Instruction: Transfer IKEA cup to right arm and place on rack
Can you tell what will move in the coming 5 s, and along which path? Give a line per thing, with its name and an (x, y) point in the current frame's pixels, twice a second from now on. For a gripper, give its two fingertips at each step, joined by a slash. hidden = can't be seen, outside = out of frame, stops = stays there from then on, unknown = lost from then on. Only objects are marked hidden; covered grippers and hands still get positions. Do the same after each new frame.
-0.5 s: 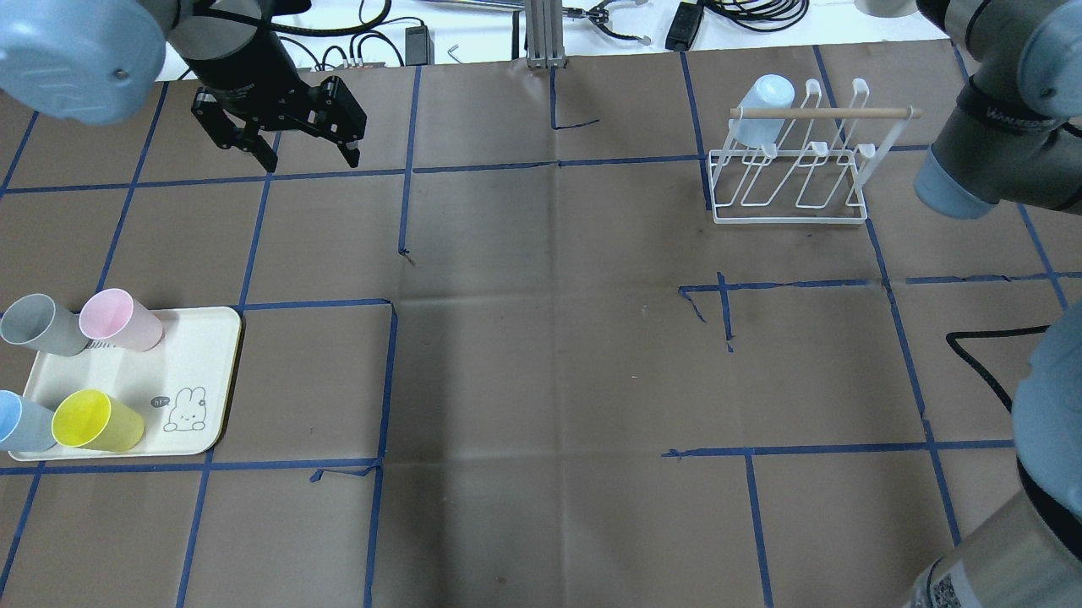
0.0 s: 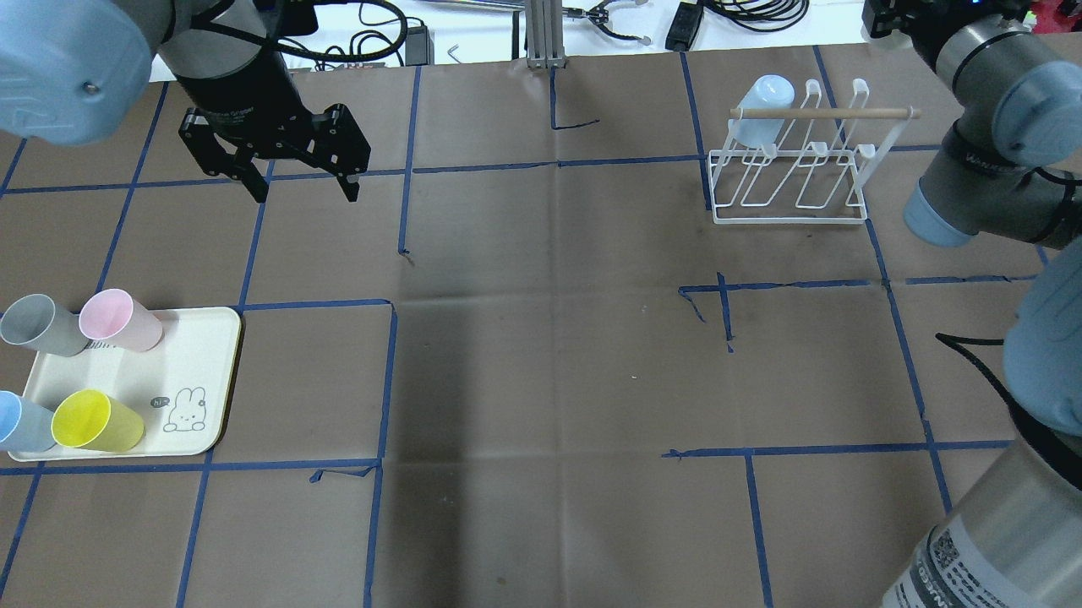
white cup: (898, 29) (879, 56) (860, 83) (840, 110) (840, 110) (840, 110) (840, 110) hidden hidden hidden hidden
robot's left gripper: (268, 197)/(351, 195) (266, 198)/(349, 197) (258, 188)/(341, 187) (257, 187)/(340, 186) (257, 187)/(339, 186) (256, 187)/(339, 186) (254, 186)/(337, 186) (243, 188)/(326, 188) stops
robot's right gripper: outside (865, 17)/(913, 10) (852, 42)/(899, 36) (845, 58)/(895, 54) (841, 59)/(907, 52) (853, 39)/(922, 33) (832, 74)/(898, 76) (753, 157)/(824, 151) (745, 233)/(828, 231) (745, 256)/(836, 257) (746, 253)/(839, 252)

